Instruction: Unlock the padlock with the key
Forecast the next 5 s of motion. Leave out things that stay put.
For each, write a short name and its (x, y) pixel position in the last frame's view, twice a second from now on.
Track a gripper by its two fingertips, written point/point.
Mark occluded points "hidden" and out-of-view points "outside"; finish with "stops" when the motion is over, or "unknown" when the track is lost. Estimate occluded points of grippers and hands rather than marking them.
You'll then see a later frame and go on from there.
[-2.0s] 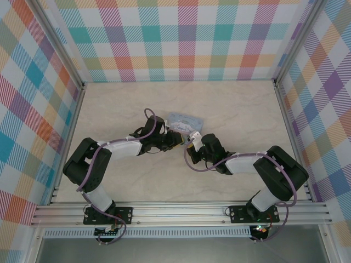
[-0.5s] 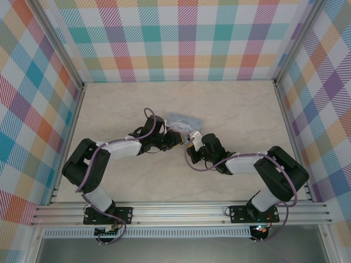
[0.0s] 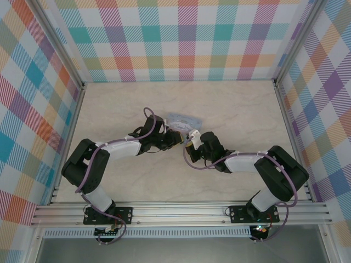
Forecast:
robot's right gripper: (186, 146)/(186, 146) (185, 145)/(185, 145) (184, 146)/(184, 146) (185, 145)/(185, 145) (184, 146)/(184, 145) (183, 145)/(183, 145) (183, 145)/(183, 145) (183, 145)/(183, 145) (183, 144)/(183, 144) (181, 142)/(181, 142) (181, 142)/(181, 142)

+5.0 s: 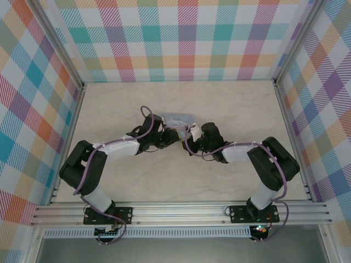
small teal padlock: (179, 137) (182, 142) (182, 143) (179, 144) (178, 144) (179, 143) (180, 142) (180, 141) stops
small metal key: (183, 141) (185, 147) (185, 147) (181, 149) (180, 150) (180, 149) (181, 148) (181, 147) stops
robot's left gripper: (177, 140)/(179, 139) (181, 146)/(184, 144) (176, 146)/(184, 142) (165, 153)/(172, 148) (172, 151)/(176, 146) (175, 148)/(178, 144) (178, 146)/(179, 142) (179, 144)/(180, 142) stops
robot's right gripper: (181, 142)/(181, 142) (184, 149)/(184, 149) (183, 148)/(183, 148) (181, 151)/(181, 151) (179, 151)/(180, 151) (179, 151)/(180, 151) (179, 150)/(180, 150) (179, 148)/(179, 148) (182, 146)/(187, 150) (191, 139)/(207, 134) (192, 142)/(207, 127)

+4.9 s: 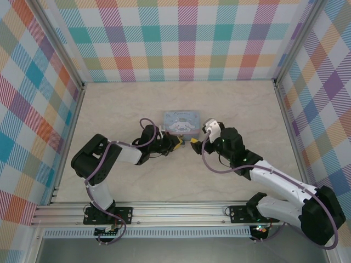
small metal key: (184, 146) (184, 146) (184, 146) (184, 146) (184, 146) (184, 145) (183, 144) (184, 144) (188, 144) (190, 144) (191, 145)
robot's left gripper: (181, 142)/(181, 142) (181, 142)/(181, 142) (182, 142)/(182, 142) (182, 142)/(182, 142) (182, 142)/(182, 142) (182, 142)/(182, 141) (182, 140)/(182, 140) (181, 141)/(182, 139) (174, 140)/(178, 134) (151, 127)/(159, 119) (158, 131)/(166, 124)
robot's right gripper: (193, 139)/(209, 126) (187, 157)/(193, 144) (186, 155)/(190, 145) (185, 149)/(187, 143) (185, 147)/(186, 144) (185, 145)/(185, 145) (185, 144)/(185, 144) (185, 145)/(186, 145) (189, 148)/(189, 147) (192, 146)/(192, 146) (194, 148)/(195, 148)

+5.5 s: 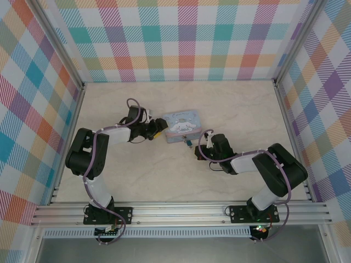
robot's left gripper: (161, 133)/(168, 127) (163, 135)/(169, 129) (164, 135)/(170, 129) (164, 135)/(170, 129) (164, 135)/(170, 129) (156, 136)/(166, 130) (157, 118)/(170, 113) (162, 123)/(172, 119) (160, 128)/(170, 124) stops
robot's right gripper: (195, 149)/(195, 149) (190, 145)/(198, 143) (186, 144)/(193, 142) (187, 145)/(192, 144) (188, 143)/(190, 142) (190, 143)/(190, 142) (191, 143)/(192, 143) stops

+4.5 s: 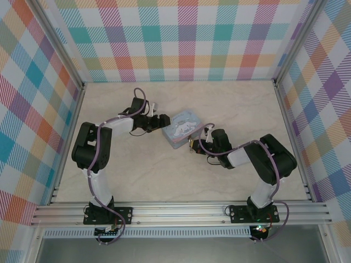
small teal padlock: (191, 142) (192, 141) (194, 139) (201, 136) (208, 145) (201, 157) (188, 167) (188, 169) (190, 169) stops
small metal key: (191, 150) (190, 148) (192, 144) (199, 141) (206, 151) (200, 164) (189, 174) stops
robot's left gripper: (160, 128)/(170, 124) (160, 127)/(170, 124) (160, 128)/(170, 124) (159, 127)/(169, 124) (155, 124)/(167, 120) (139, 110)/(155, 107) (120, 124)/(139, 120) (119, 126)/(137, 121) (118, 127)/(137, 122) (117, 127)/(136, 122) (110, 128)/(130, 123)
robot's right gripper: (193, 143)/(193, 143) (193, 142)/(193, 142) (195, 138)/(195, 138) (201, 135)/(202, 135) (210, 145)/(210, 145) (200, 155)/(200, 155) (189, 168)/(189, 169) (189, 169)/(189, 169) (188, 168)/(192, 169) (193, 157)/(200, 158) (212, 134)/(228, 136)

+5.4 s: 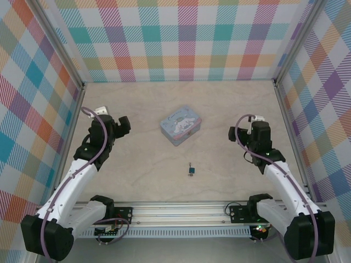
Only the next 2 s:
robot's left gripper: (101, 126)/(122, 119) (97, 131)/(117, 125) (96, 133)/(116, 127) (101, 134)/(120, 130) (112, 134)/(130, 132)
robot's right gripper: (234, 129)/(254, 132) (238, 139)/(257, 141) (231, 132)/(249, 132) (233, 124)/(251, 124) (233, 124)/(251, 125)

